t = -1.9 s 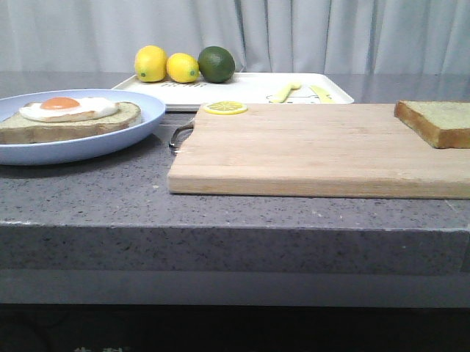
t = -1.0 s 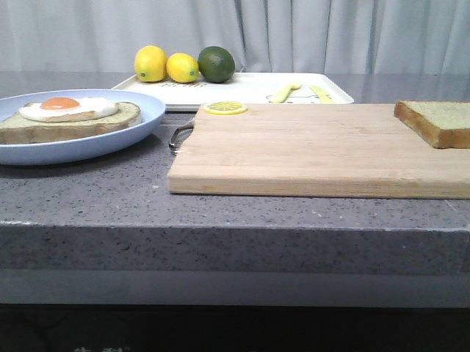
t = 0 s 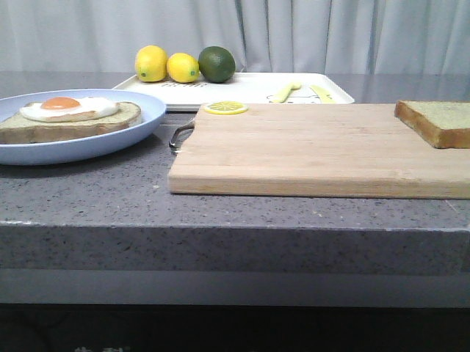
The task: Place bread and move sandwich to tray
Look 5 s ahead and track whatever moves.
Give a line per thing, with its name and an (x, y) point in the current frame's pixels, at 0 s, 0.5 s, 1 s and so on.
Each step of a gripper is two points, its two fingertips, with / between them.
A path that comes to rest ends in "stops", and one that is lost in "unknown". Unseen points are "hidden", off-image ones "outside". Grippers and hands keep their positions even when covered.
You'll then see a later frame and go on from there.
plain bread slice: (449, 123) (449, 123) (449, 123) (449, 123) (449, 123) (449, 123) (449, 123) (449, 123) (447, 122) (442, 85) (344, 24)

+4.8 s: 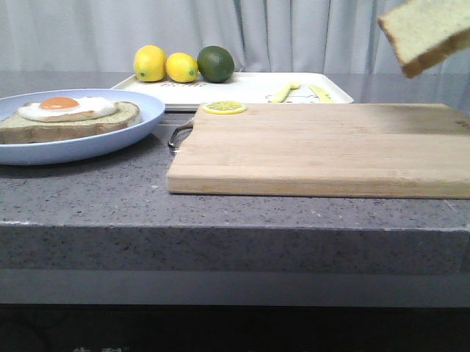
plain bread slice: (436, 31) (199, 12) (53, 24) (50, 65) (53, 76) (55, 80) (66, 90) (67, 93) stops
right gripper: outside outside outside (81, 37)/(100, 53) (81, 34)/(103, 61) (79, 7)/(107, 56) outside outside outside outside outside

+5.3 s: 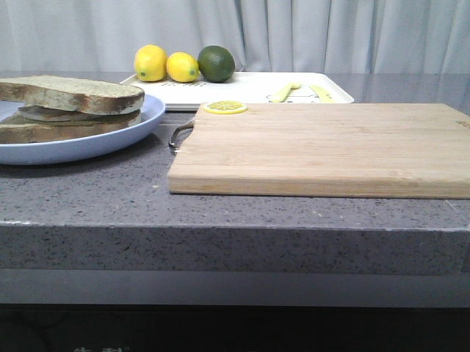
plain bread slice: (68, 95) (68, 95) (75, 85) (92, 69) (150, 32) (178, 39) (183, 62) stops
light blue plate: (62, 128) (62, 128) (70, 120) (87, 106) (145, 62) (172, 65) (176, 85) stops
bread slice with fried egg: (68, 121) (68, 121) (73, 113) (89, 98) (149, 57) (178, 62) (183, 79) stops
left gripper: outside outside outside outside (106, 43)/(94, 47) (113, 66)/(103, 71) (123, 75)/(109, 86) (105, 34)/(85, 44) outside outside outside

